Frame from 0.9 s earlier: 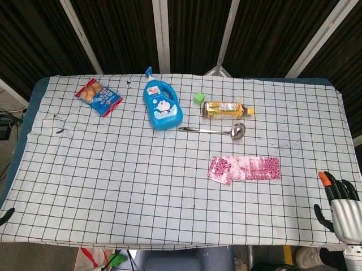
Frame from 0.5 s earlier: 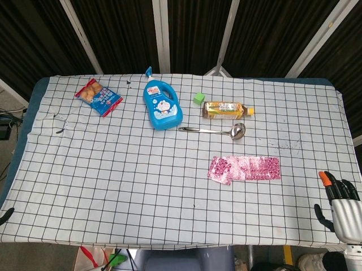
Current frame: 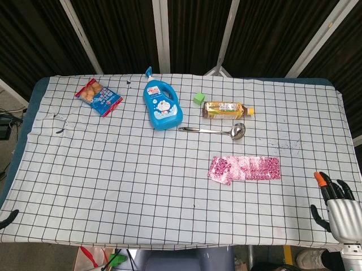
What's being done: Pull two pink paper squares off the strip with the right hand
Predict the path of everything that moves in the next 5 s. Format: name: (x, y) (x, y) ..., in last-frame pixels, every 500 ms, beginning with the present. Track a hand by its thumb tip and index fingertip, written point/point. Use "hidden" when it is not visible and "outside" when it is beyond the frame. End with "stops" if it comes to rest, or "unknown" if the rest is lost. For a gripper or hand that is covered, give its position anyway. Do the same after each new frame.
pink patterned paper square: (218, 170) (218, 170) (218, 170) (218, 170) (218, 170) (218, 170) (218, 170) (216, 169) (208, 170) (196, 172) (192, 174)
right robot hand: (312, 206)/(316, 173) (283, 196)/(278, 164) (252, 181)/(240, 160) (232, 187)/(220, 167) (227, 187)/(216, 168) (231, 186)/(222, 168) (229, 187)/(219, 169) (227, 187)/(217, 170) (218, 189)/(208, 171) (207, 190)/(197, 174) (204, 189)/(194, 172)

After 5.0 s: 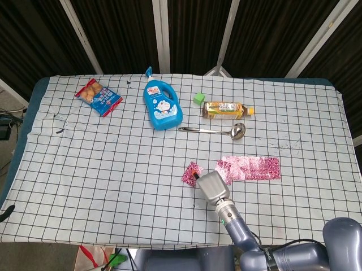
pink patterned paper square: (222, 172) (222, 172) (222, 172) (222, 173) (218, 179) (216, 191) (217, 203) (218, 205) stops
right robot hand: (204, 189)/(194, 172) (222, 185)/(212, 167) (230, 187)/(220, 169) (231, 189)/(221, 171) (228, 194)/(217, 177) (227, 205)/(216, 190) (228, 213)/(217, 198) (231, 199)/(220, 177) (257, 197)/(250, 169) (302, 208)/(302, 174) (316, 209)/(318, 176)

